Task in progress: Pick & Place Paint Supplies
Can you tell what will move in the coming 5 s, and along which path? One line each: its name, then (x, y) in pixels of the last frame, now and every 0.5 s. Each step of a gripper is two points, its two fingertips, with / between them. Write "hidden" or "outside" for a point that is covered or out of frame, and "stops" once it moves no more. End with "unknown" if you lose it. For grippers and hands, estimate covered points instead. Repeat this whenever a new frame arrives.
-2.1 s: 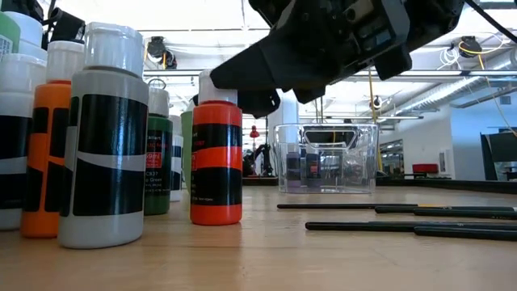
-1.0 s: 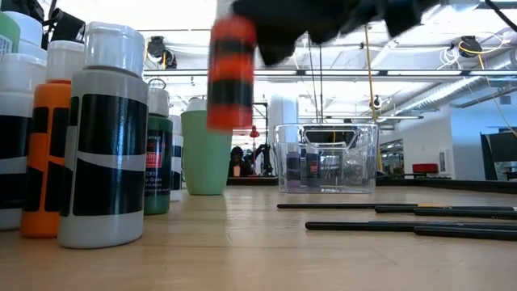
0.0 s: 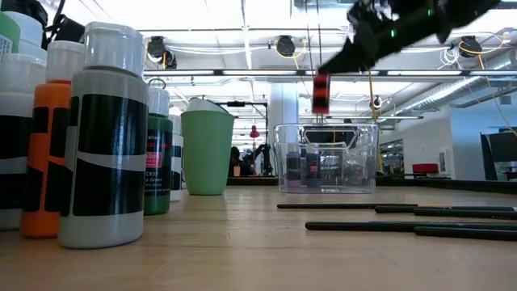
red paint bottle: (322, 91) (323, 116) (324, 141) (326, 162) (326, 164) (326, 165) (327, 167) stops
clear plastic bin: (326, 158) (327, 158) (327, 158) (328, 158) (330, 158) (332, 158) (333, 158) (337, 159) stops
robot's right gripper: (317, 57)/(318, 59) (323, 111)/(326, 111) (320, 128)/(324, 128) (319, 134)/(324, 134) (318, 133)/(323, 133) (318, 136)/(324, 136) (319, 138)/(325, 137) (318, 133)/(328, 132) (310, 55)/(311, 60) (331, 53)/(331, 54) (348, 73)/(345, 79)

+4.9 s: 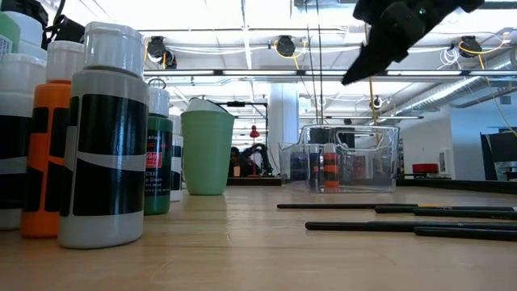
robot's right gripper: (342, 66)/(340, 71) (366, 107)/(359, 107) (366, 137)/(360, 135) (332, 145)/(331, 145) (325, 143)/(325, 143) (313, 129)/(312, 130) (310, 19)/(307, 30) (364, 19)/(364, 20) (383, 41)/(383, 41) (382, 68)/(382, 68) (382, 82)/(382, 82)

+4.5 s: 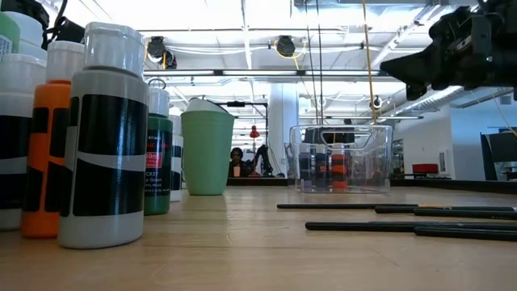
robot's left gripper: (140, 86)/(140, 85) (139, 91)/(139, 90) (140, 84)/(140, 83) (143, 11)/(142, 9) (186, 40)/(186, 39) (185, 70)/(185, 69) (179, 105)/(173, 97) (173, 114)/(164, 104) (173, 132)/(161, 123) (172, 130)/(163, 125) (162, 127)/(155, 125)
robot's right gripper: (382, 68)/(382, 68) (382, 82)/(382, 82) (383, 78)/(383, 78) (384, 74)/(384, 74) (387, 64)/(387, 64) (387, 47)/(387, 47) (387, 58)/(387, 58) stops

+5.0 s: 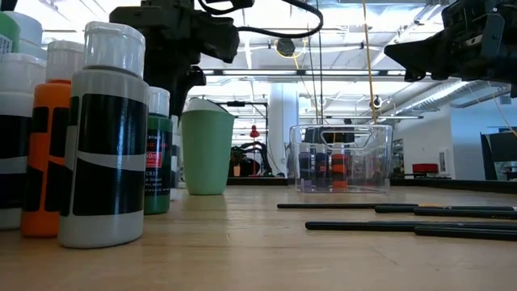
white paint bottle: (168, 158) (216, 144) (264, 131) (303, 124) (302, 142) (301, 160) (303, 173) (305, 178) stops
robot's left gripper: (162, 127)/(155, 125) (222, 36)/(219, 31) (283, 53)/(286, 51) (296, 112)/(299, 112) (292, 139)/(295, 140) (291, 146)/(295, 148) (294, 129)/(300, 134) (283, 92)/(287, 91) (216, 0)/outside (148, 35)/(148, 35) (144, 62)/(144, 62)
robot's right gripper: (386, 57)/(386, 57) (386, 57)/(386, 57) (386, 55)/(386, 55) (386, 58)/(386, 58) (386, 54)/(386, 54) (386, 54)/(386, 54) (386, 55)/(386, 55) (385, 57)/(385, 57) (385, 65)/(385, 65) (384, 64)/(384, 64) (333, 31)/(333, 31)

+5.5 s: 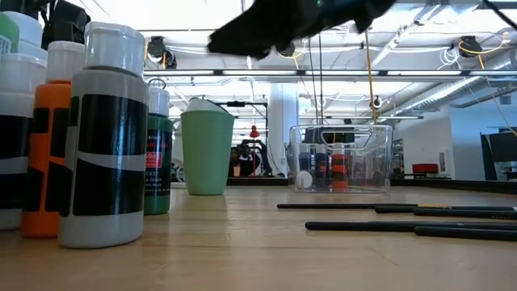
dark green paint bottle: (154, 153) (154, 153) (153, 153) (153, 153) (153, 153) (153, 153) (156, 97) (213, 114) (270, 130) (326, 147) (324, 156)
robot's left gripper: (145, 64)/(145, 63) (145, 67)/(145, 67) (145, 68)/(145, 67) (145, 69)/(145, 69) stops
robot's right gripper: (211, 37)/(210, 46) (166, 37)/(157, 51) (153, 78)/(147, 90) (160, 92)/(151, 106) (154, 102)/(146, 112) (154, 102)/(146, 110) (157, 53)/(152, 62) outside (314, 72)/(315, 73) (320, 110)/(323, 110) (310, 128)/(313, 128)

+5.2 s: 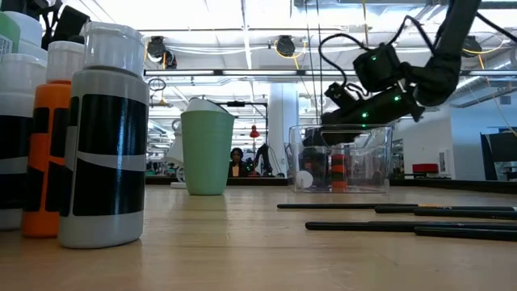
robot's left gripper: (146, 72)/(146, 72) (146, 72)/(146, 72) (146, 74)/(146, 73) (146, 80)/(146, 80) (146, 80)/(146, 80) (146, 79)/(146, 79) (144, 88)/(144, 88) (141, 50)/(142, 49) outside (182, 28)/(182, 27) (167, 61)/(165, 53)
robot's right gripper: (302, 134)/(306, 133) (304, 141)/(309, 140) (302, 132)/(309, 132) (310, 64)/(314, 66) (380, 0)/(379, 1) (395, 45)/(395, 45) (391, 53)/(391, 53) (393, 44)/(393, 44) stops

